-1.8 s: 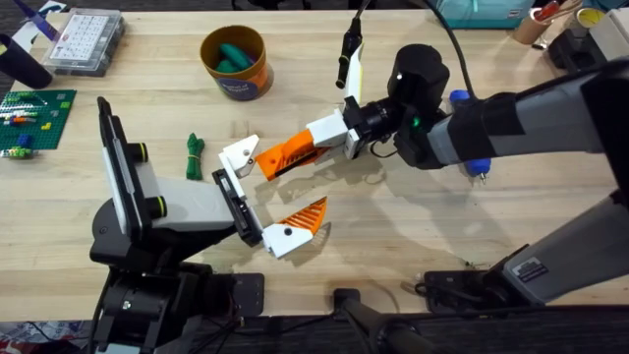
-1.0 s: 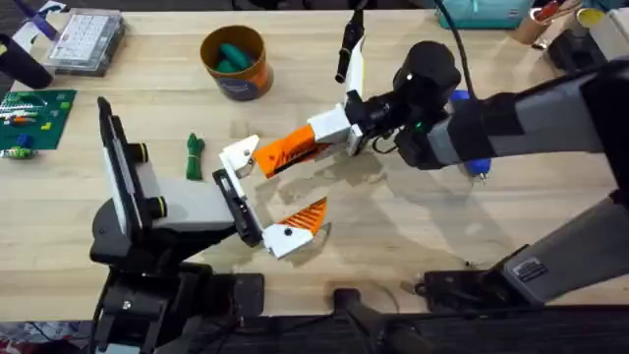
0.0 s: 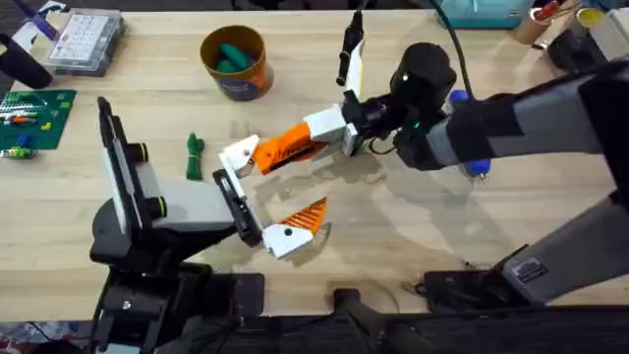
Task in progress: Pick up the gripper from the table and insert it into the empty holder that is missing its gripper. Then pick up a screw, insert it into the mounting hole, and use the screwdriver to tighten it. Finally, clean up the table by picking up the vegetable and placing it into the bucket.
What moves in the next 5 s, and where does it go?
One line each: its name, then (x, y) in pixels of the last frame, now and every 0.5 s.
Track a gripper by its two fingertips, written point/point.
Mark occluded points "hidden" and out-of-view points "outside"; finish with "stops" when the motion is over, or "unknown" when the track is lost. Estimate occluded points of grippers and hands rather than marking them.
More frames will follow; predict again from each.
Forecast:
orange gripper finger: (280, 153) (275, 153) (270, 153) (266, 153) (263, 152) (262, 151) (263, 153) stops
robot's right gripper: (283, 150)/(283, 150) (278, 150)/(278, 150) (270, 152)/(270, 152) (267, 153)/(267, 153) (262, 151)/(262, 151) (257, 148)/(257, 148) (257, 148)/(257, 148) (250, 138)/(260, 155) (251, 129)/(264, 153) (278, 121)/(280, 141) (285, 138)/(289, 159)

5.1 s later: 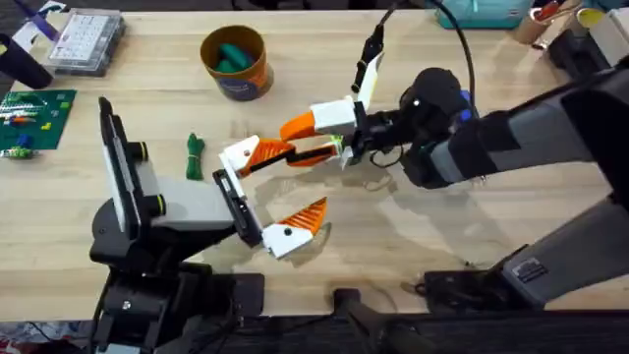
robot's right gripper: (284, 136)/(288, 159) (276, 138)/(280, 158) (276, 149)/(277, 151) (276, 150)/(276, 150) (275, 148)/(275, 148) (273, 148)/(273, 148) (273, 147)/(273, 147) (276, 151)/(276, 151) (269, 145)/(269, 145) (269, 145)/(269, 145) (262, 133)/(270, 157)

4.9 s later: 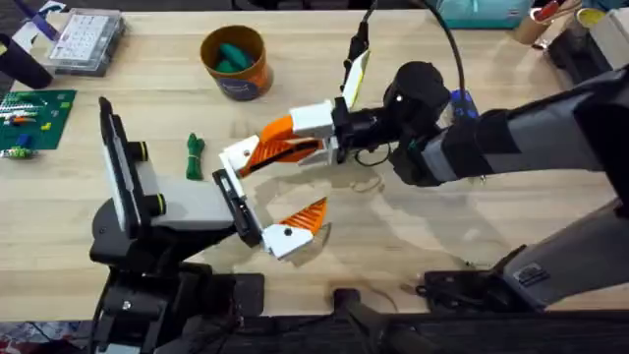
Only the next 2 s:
robot's right gripper: (266, 139)/(270, 151) (265, 127)/(274, 154) (299, 77)/(305, 105) (312, 63)/(334, 85) (376, 96)/(415, 91)

